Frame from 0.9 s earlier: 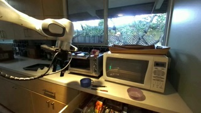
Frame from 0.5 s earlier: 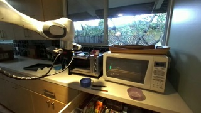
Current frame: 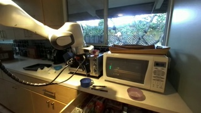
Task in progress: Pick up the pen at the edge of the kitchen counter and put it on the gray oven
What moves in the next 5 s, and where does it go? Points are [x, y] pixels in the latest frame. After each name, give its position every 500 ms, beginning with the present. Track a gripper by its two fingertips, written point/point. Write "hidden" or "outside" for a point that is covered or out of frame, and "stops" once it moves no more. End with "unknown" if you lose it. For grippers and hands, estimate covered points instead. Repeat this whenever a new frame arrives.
red and gray pen: [99, 90] [99, 90] [99, 90] [99, 90] [99, 90] [99, 90] [99, 90] [98, 87] [94, 80] [82, 66] [77, 56]
gripper: [89, 76]/[84, 71] [89, 77]/[86, 72] [96, 90]/[95, 82] [97, 92]/[98, 84] [97, 92]/[97, 86] [97, 92]/[98, 89] [98, 91]/[98, 88] [98, 90]/[98, 89] [91, 82]/[91, 81] [81, 67]/[80, 67] [80, 60]/[79, 59]

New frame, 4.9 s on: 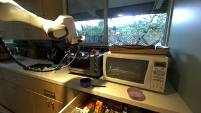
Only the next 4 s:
red and gray pen: [77, 57] [74, 48] [77, 46] [79, 46] [80, 48] [81, 50] [81, 52] stops
gripper: [79, 61]/[79, 60] [74, 48]/[73, 48] [77, 47]/[76, 47] [80, 47]/[80, 47] [82, 51]/[81, 51] [82, 51]/[81, 50] [82, 51]/[82, 51] [83, 51]/[82, 51] [84, 50]/[81, 49]

